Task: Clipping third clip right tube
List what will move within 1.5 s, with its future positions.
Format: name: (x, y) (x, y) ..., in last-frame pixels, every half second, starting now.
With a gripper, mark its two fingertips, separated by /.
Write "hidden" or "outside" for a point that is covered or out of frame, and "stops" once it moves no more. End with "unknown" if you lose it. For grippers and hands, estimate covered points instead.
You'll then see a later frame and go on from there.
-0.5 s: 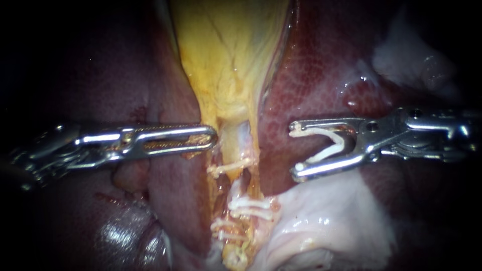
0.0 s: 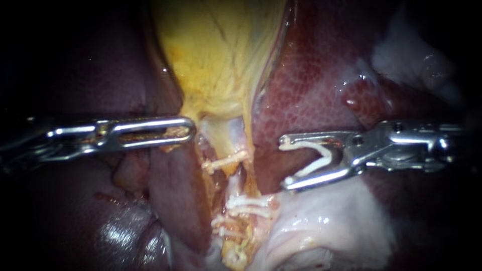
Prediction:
white surgical clip: (310, 159) (272, 174) (239, 195) (238, 192)
yellow gallbladder: (220, 54) (209, 54) stops
left gripper: (193, 126)/(194, 132) (159, 115)/(160, 120) stops
right gripper: (280, 140)/(283, 185) (249, 159)/(248, 196) (218, 181)/(217, 215) (215, 178)/(215, 212)

